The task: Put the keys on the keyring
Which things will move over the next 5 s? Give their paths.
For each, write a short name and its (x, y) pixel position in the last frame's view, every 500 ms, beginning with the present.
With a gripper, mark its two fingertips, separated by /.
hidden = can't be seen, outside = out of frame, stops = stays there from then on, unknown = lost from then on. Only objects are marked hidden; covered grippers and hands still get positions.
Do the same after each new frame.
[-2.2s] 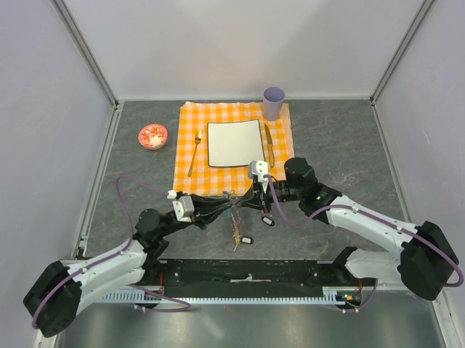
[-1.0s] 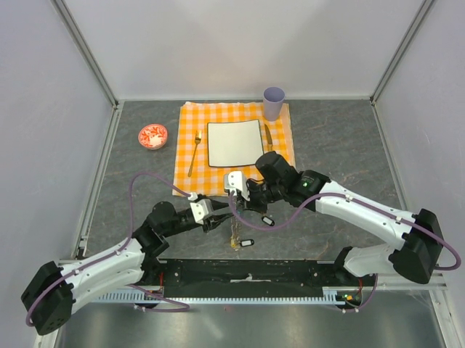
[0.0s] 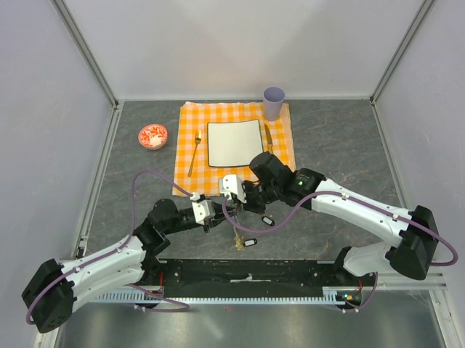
key with black tag: (267, 219) (267, 219) (267, 219) (267, 219) (267, 219) (267, 219) (267, 219) (266, 218) (261, 202) (252, 200) (251, 206)
robot's right gripper: (237, 209)/(237, 209) (238, 208)/(238, 208) (239, 208)/(239, 208) (247, 209)/(248, 198) (259, 210)/(265, 203) (261, 213)/(267, 208) (263, 214)/(265, 212) (263, 213)/(263, 213) (258, 190)/(258, 190) (251, 195)/(251, 195) (251, 203)/(251, 203)

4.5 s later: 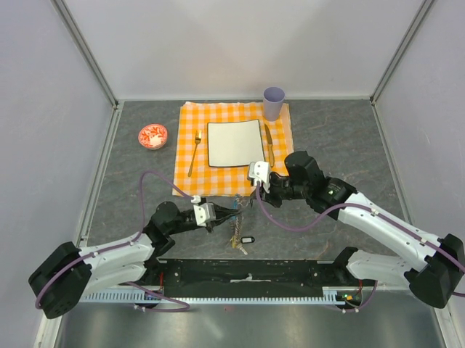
key with black tag: (251, 201) (251, 207) (249, 209) stops
robot's right gripper: (251, 196)/(251, 196) (252, 204)/(252, 204) (249, 207)/(249, 207) (246, 208)/(246, 208) (246, 208)/(246, 208) (246, 207)/(246, 207) (246, 207)/(246, 207) (245, 210)/(245, 210) stops

